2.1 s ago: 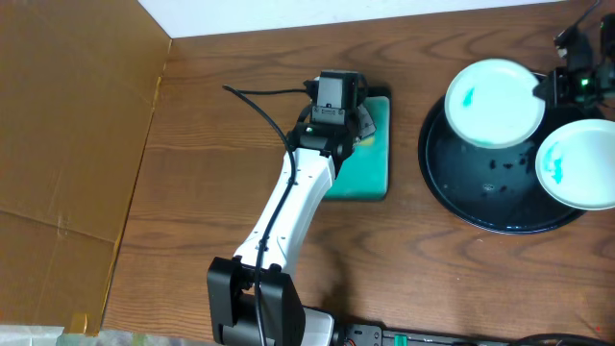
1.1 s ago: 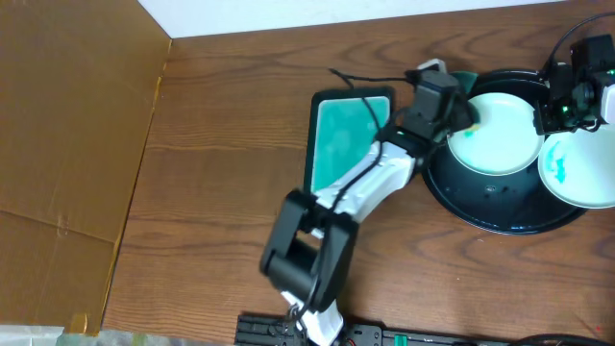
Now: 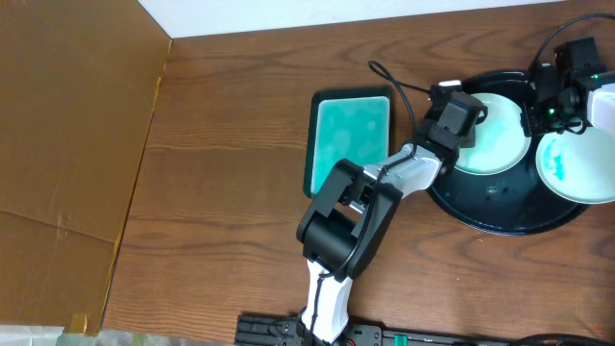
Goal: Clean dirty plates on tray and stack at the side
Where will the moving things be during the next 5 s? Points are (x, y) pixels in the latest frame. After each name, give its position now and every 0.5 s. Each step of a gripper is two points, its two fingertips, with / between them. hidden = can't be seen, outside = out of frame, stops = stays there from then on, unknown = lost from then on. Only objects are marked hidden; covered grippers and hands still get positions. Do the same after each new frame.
pale green plate: (484, 134) (484, 134) (484, 134) (483, 134) (491, 111) (502, 82) (510, 61) (504, 72) (501, 95) (567, 71) hidden
green and yellow sponge: (461, 126) (468, 114) (475, 111) (438, 101) (405, 104) (375, 112) (351, 118) stops
left gripper: (456, 122)/(467, 129) (461, 111)/(472, 118) (467, 107)/(477, 114) (430, 96)/(442, 103) (398, 99)/(410, 104) (369, 107)/(381, 111) (346, 113)/(358, 116) stops
right gripper: (522, 122)/(527, 128) (522, 122)/(527, 128) (522, 122)/(527, 128) (522, 122)/(527, 128) (520, 96)/(522, 101) (518, 63)/(516, 69) (514, 36)/(509, 42) (507, 43)/(501, 50) (505, 67)/(499, 73) outside outside

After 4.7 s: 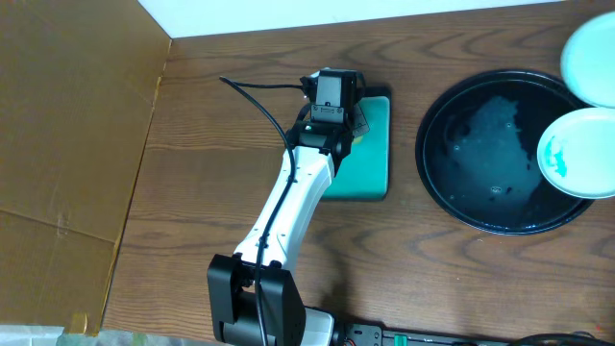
pale green plate: (590, 153) (590, 153) (590, 153) (590, 153) (590, 153) (590, 153) (547, 139) (512, 130) (509, 138) (505, 144) (503, 143)
green and yellow sponge: (351, 118) (351, 118) (351, 118) (351, 118) (351, 118) (351, 118) (354, 117) (358, 116) (358, 116) (358, 116) (394, 107)
left gripper: (346, 113)/(358, 116) (346, 113)/(358, 116) (346, 113)/(358, 116) (346, 113)/(358, 116) (346, 113)/(358, 116) (346, 113)/(358, 116) (349, 112)/(362, 116) (352, 111)/(364, 115) (352, 111)/(365, 115) (353, 111)/(365, 115) (385, 102)/(397, 107)
right gripper: outside outside outside outside outside outside outside (553, 125)/(558, 131) (543, 126)/(549, 132) (535, 127)/(542, 134) (537, 129)/(542, 136)

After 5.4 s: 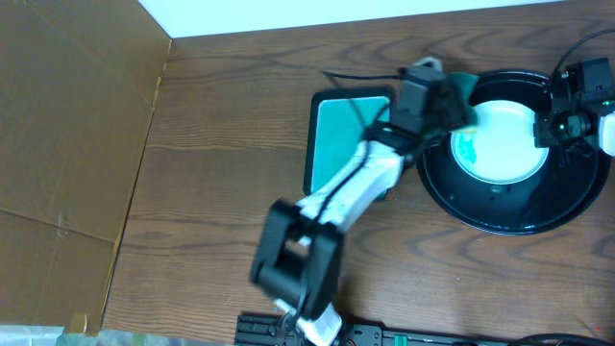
pale green plate: (500, 141) (493, 141) (487, 141) (487, 141) (485, 141) (483, 140) (483, 140) (483, 139) (485, 140) (505, 108) (520, 80)
green and yellow sponge: (462, 103) (459, 118) (455, 134) (479, 137) (471, 135) (465, 134) (480, 139) (453, 132) (418, 112) (372, 133) (345, 144)
round black tray: (513, 152) (507, 152) (502, 152) stops
left gripper: (455, 98)/(465, 106) (453, 114)/(463, 121) (451, 130)/(461, 136) (473, 132)/(484, 139) (466, 131)/(477, 137) (460, 130)/(470, 137) (475, 135)/(485, 141) (448, 128)/(458, 135) (412, 109)/(424, 114) (366, 128)/(379, 132) (327, 124)/(356, 128)
right gripper: (534, 129)/(539, 136) (529, 130)/(533, 136) (523, 132)/(528, 137) (523, 132)/(528, 137) (522, 132)/(527, 138) (521, 133)/(526, 138) (521, 133)/(526, 138) (521, 133)/(526, 138) (522, 132)/(527, 137) (532, 87)/(530, 93) (537, 52)/(531, 59)

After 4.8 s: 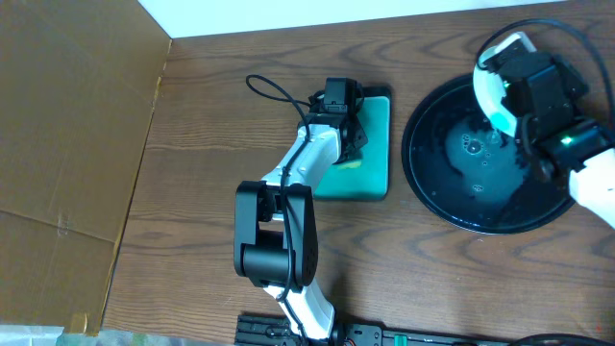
pale green plate: (515, 90) (526, 68) (532, 74) (514, 94) (546, 90) (613, 67) hidden hidden hidden hidden hidden
left gripper: (341, 138)/(356, 141) (311, 108)/(356, 112) (300, 111)/(351, 116) stops
right gripper: (538, 62)/(532, 69) (535, 40)/(529, 48) (527, 41)/(521, 50) (511, 62)/(506, 70) outside outside outside outside outside (612, 137)/(613, 137) (609, 166)/(613, 166)

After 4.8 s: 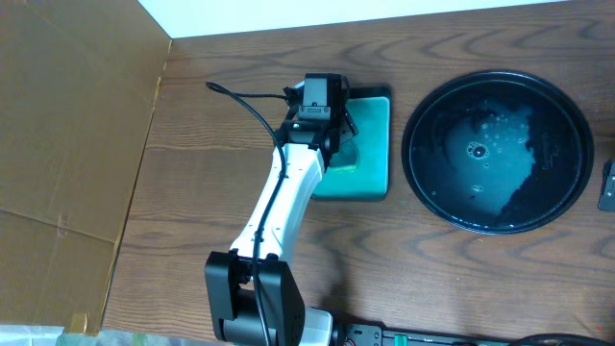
left gripper: (300, 111)/(351, 116) (300, 111)/(351, 116) (300, 111)/(351, 116) (300, 111)/(351, 116) (300, 111)/(351, 116) (300, 111)/(351, 116) (300, 112)/(351, 117) (300, 116)/(350, 121) (301, 120)/(349, 124) (294, 152)/(344, 156) (291, 177)/(340, 175)
right gripper: (609, 161)/(613, 161) (609, 175)/(613, 175) (602, 207)/(613, 207) (588, 215)/(613, 217) (578, 201)/(613, 203) (582, 201)/(613, 203) stops

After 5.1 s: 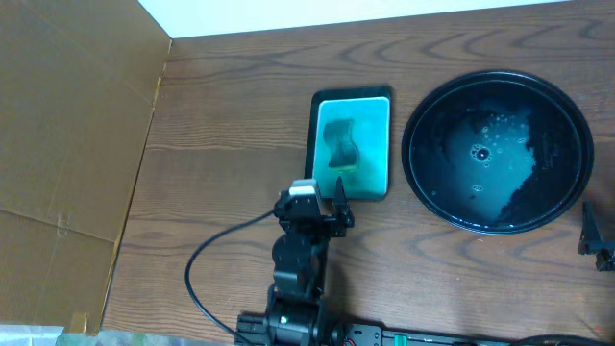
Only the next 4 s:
left gripper: (291, 180)/(339, 177) (305, 191)/(348, 190) (309, 193)/(353, 194) stops

